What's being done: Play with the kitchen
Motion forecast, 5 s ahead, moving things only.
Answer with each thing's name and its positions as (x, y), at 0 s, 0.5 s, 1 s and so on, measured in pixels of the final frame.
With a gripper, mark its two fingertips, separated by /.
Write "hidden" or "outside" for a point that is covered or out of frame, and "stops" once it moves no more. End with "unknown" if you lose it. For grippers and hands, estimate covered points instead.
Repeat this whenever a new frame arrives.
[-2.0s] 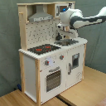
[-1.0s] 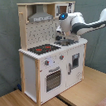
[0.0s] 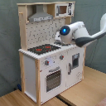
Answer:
gripper: (63, 42)/(72, 44) (60, 45)/(70, 47) (56, 49)/(66, 49) (52, 52)/(62, 52) (48, 54)/(58, 53) (46, 56)/(55, 54) (45, 58)/(54, 55) (46, 59)/(54, 56) (47, 61)/(55, 58) (48, 64)/(54, 60) (46, 65)/(52, 61)

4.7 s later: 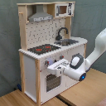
gripper: (47, 64)/(54, 61) (46, 65)/(52, 61) (45, 66)/(51, 63) (47, 62)/(49, 61) (48, 62)/(48, 62) (48, 62)/(48, 62) (48, 62)/(48, 62) stops

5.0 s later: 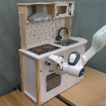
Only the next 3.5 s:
gripper: (48, 63)/(48, 63) (47, 61)/(50, 67) (50, 63)/(52, 69) (51, 63)/(53, 70) (52, 60)/(54, 67) (52, 59)/(54, 64) (51, 59)/(55, 63) (51, 60)/(55, 63)

